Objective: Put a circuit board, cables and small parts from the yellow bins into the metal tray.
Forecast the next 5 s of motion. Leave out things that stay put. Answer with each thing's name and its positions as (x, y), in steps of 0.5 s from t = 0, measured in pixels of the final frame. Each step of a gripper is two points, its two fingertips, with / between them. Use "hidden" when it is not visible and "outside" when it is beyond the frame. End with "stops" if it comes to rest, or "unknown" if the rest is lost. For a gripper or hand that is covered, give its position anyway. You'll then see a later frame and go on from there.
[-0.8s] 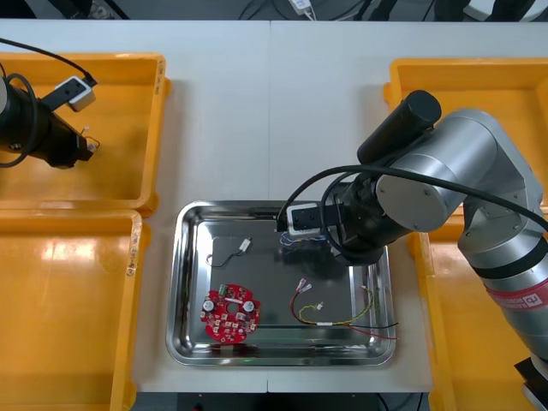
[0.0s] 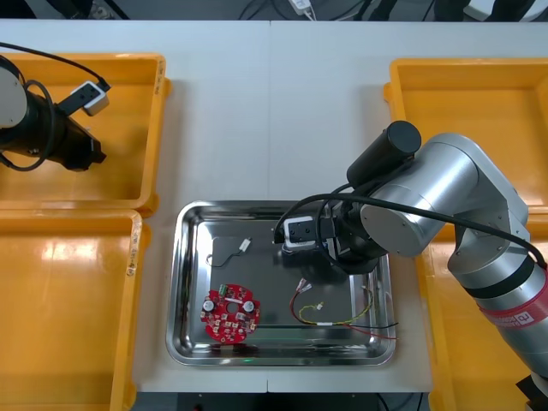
left gripper: (105, 154)/(102, 161) (104, 153)/(101, 160) (103, 152)/(100, 159) (95, 152)/(92, 158) (93, 149)/(90, 156) (122, 144)/(119, 151) (158, 143)/(155, 150) (221, 158)/(217, 164) (254, 186)/(249, 192) (271, 216)/(265, 220) (273, 236)/(267, 240)
right gripper: (322, 236)/(322, 248) (337, 232)/(337, 251) (352, 229)/(352, 254) (388, 184)/(380, 216) (435, 143)/(422, 176) (471, 140)/(466, 161) (508, 148)/(509, 159) (541, 191)/(542, 202) stops

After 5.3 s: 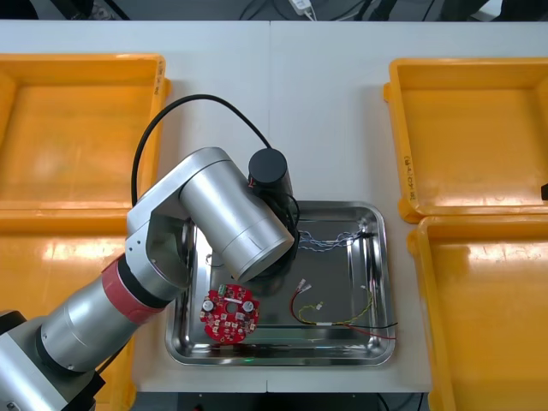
left gripper: (271, 241)/(265, 246) (269, 244)/(261, 249) (274, 240)/(256, 251) (273, 231)/(257, 245) (254, 212)/(240, 230) (205, 179)/(197, 202) (157, 146)/(154, 175) (114, 161)/(112, 183) (72, 177)/(69, 192) (43, 190)/(41, 201) (36, 201)/(35, 213)

